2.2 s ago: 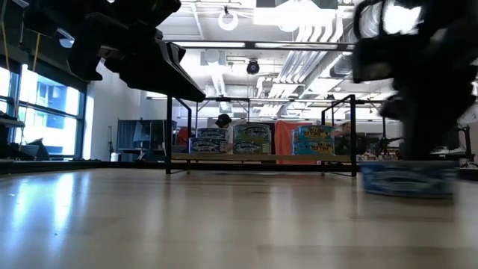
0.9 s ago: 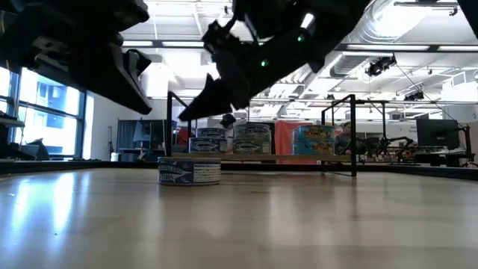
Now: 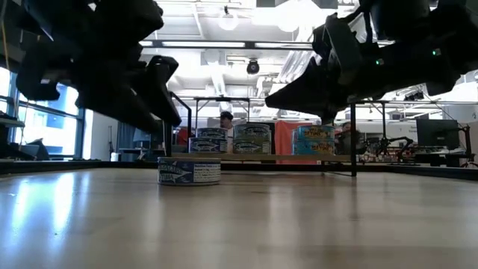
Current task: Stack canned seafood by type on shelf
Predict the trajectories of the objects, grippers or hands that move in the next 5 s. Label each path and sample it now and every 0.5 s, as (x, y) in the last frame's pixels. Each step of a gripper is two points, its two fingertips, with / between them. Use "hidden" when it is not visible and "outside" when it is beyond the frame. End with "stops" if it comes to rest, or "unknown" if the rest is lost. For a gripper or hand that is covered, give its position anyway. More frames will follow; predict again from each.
dark blue tuna can: (190, 171) (193, 171) (195, 171) (202, 171) (208, 171) (211, 149) (221, 145) (223, 142) (220, 142) (217, 141) (205, 104)
robot's left gripper: (178, 124)/(158, 130) (176, 163)/(153, 181) (192, 132)/(175, 150) (191, 167)/(183, 175) (202, 161)/(201, 161) (204, 131)/(204, 131) (220, 115)/(219, 115) (223, 102)/(212, 113) (220, 116)/(214, 132) (219, 123)/(215, 130) (204, 92)/(203, 101)
robot's right gripper: (266, 103)/(266, 103) (264, 99)/(264, 99) (263, 98)/(263, 98) (264, 99)/(264, 99) (252, 123)/(246, 113) (240, 162)/(231, 137) (235, 155)/(232, 142) (234, 153)/(232, 144) (230, 148)/(230, 140) (231, 150)/(229, 133) (259, 136)/(263, 122)

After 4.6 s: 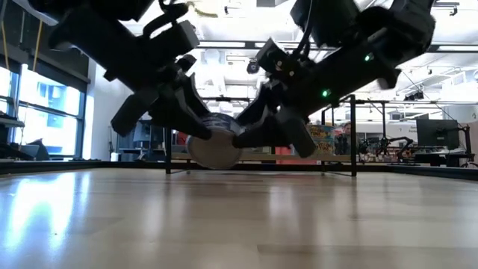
dark blue tuna can: (216, 141) (205, 107) (204, 123) (199, 129) (159, 143) (95, 164) (87, 163) (87, 163) (89, 163) (92, 165) (127, 168)
robot's left gripper: (215, 123)/(211, 131) (208, 95)/(206, 104) (207, 115)/(204, 124) (213, 116)/(208, 130) (221, 106)/(217, 122) (189, 97)/(183, 108) (105, 120)/(110, 127) (95, 150)/(104, 155) (88, 163)/(90, 166) (82, 167)/(82, 167) (130, 167)/(130, 167)
robot's right gripper: (233, 144)/(233, 126) (260, 137)/(265, 124) (261, 137)/(265, 124) (261, 137)/(265, 124) (260, 137)/(265, 124) (261, 137)/(266, 125) (259, 135)/(264, 123) (253, 130)/(259, 119) (253, 130)/(259, 119) (257, 118)/(261, 107) (266, 93)/(265, 82)

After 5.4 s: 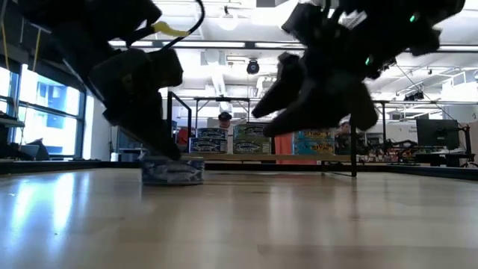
dark blue tuna can: (173, 170) (205, 155) (220, 146) (222, 149) (223, 150) (211, 145) (205, 125) (204, 120) (203, 124) stops
robot's left gripper: (179, 159)/(179, 159) (211, 130)/(211, 130) (223, 113)/(223, 113) (237, 81)/(236, 77) (235, 124)/(232, 136) (229, 128)/(226, 136) (216, 93)/(213, 104) (211, 115)/(208, 123) (218, 124)/(214, 134) (218, 122)/(213, 131) (218, 112)/(216, 120)
robot's right gripper: (265, 130)/(255, 114) (235, 154)/(226, 126) (232, 156)/(227, 137) (235, 158)/(234, 150) (233, 156)/(232, 149) (238, 163)/(236, 153) (286, 154)/(288, 140) (297, 147)/(300, 130) stops

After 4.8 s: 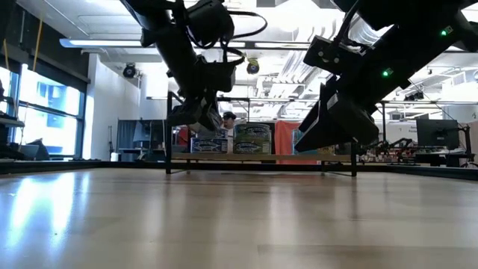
green tuna can: (252, 132) (252, 132) (252, 132) (252, 132) (252, 132) (252, 132) (253, 132) (263, 132) stops
green tuna can: (252, 146) (252, 146) (252, 146) (252, 146) (252, 146) (252, 146) (253, 146) (262, 146) stops
robot's left gripper: (217, 119)/(213, 126) (223, 119)/(222, 127) (226, 122)/(225, 135) (220, 103)/(219, 118) (188, 101)/(192, 106) (181, 98)/(185, 98) (172, 104)/(174, 106) (168, 109)/(171, 111) stops
robot's right gripper: (297, 147)/(300, 130) (297, 147)/(301, 130) (297, 147)/(301, 130) (296, 146)/(300, 130) (331, 132)/(338, 125) (262, 95)/(266, 97) (238, 128)/(239, 128) (249, 123)/(249, 123) (267, 125)/(267, 125) (261, 127)/(261, 127) (237, 104)/(237, 104)

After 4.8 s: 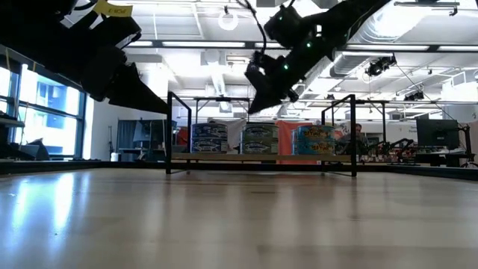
robot's left gripper: (167, 110)/(169, 111) (172, 107)/(177, 105) (215, 97)/(217, 97) (213, 116)/(213, 116) (224, 81)/(224, 81) (173, 51)/(173, 51) (140, 61)/(140, 61) (122, 62)/(122, 62) (125, 60)/(125, 60) (125, 64)/(125, 64) (125, 72)/(125, 72)
robot's right gripper: (249, 115)/(249, 115) (289, 99)/(289, 99) (343, 126)/(343, 126) (283, 84)/(283, 84) (290, 42)/(290, 42) (350, 55)/(350, 55) (367, 60)/(367, 60) (379, 57)/(379, 57) (376, 62)/(376, 62) (380, 50)/(380, 50) (378, 56)/(378, 56)

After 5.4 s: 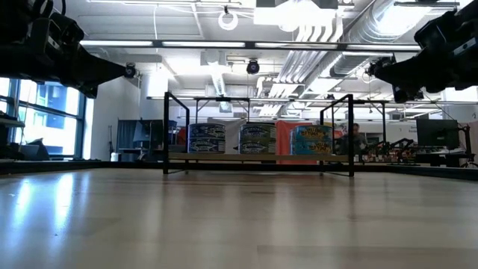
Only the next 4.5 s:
robot's left gripper: (125, 72)/(125, 72) (125, 72)/(125, 72) (124, 78)/(124, 78) (125, 88)/(125, 88) (123, 78)/(123, 78) (116, 60)/(116, 60) stops
robot's right gripper: (375, 74)/(375, 74) (382, 70)/(382, 70) (385, 65)/(385, 65) stops

